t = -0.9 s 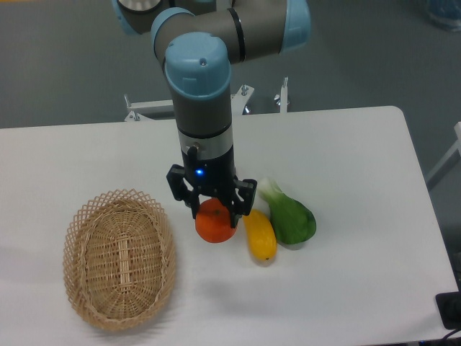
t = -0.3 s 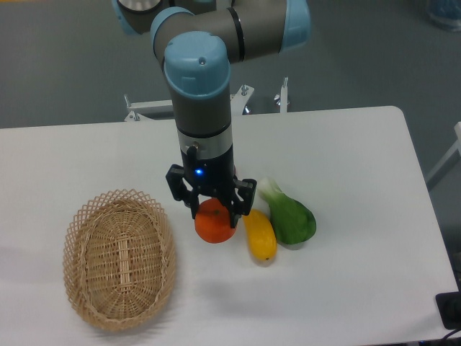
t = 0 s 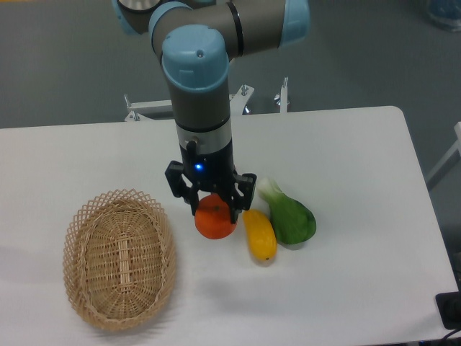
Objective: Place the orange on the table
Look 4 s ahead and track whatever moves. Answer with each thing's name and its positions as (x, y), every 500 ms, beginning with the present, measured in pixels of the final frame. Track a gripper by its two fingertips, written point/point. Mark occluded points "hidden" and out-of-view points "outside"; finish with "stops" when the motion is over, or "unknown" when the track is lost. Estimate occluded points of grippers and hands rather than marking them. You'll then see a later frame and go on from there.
orange: (215, 217) (218, 220) (222, 230) (229, 255) (231, 266) (228, 268) stops
gripper: (232, 223)/(199, 216) (237, 208)/(206, 205) (236, 232)/(207, 235) (246, 255)/(218, 261) (247, 263)/(219, 270) (251, 261)/(212, 269) (256, 256)/(214, 264) (248, 222)/(203, 213) (260, 164)/(223, 141)

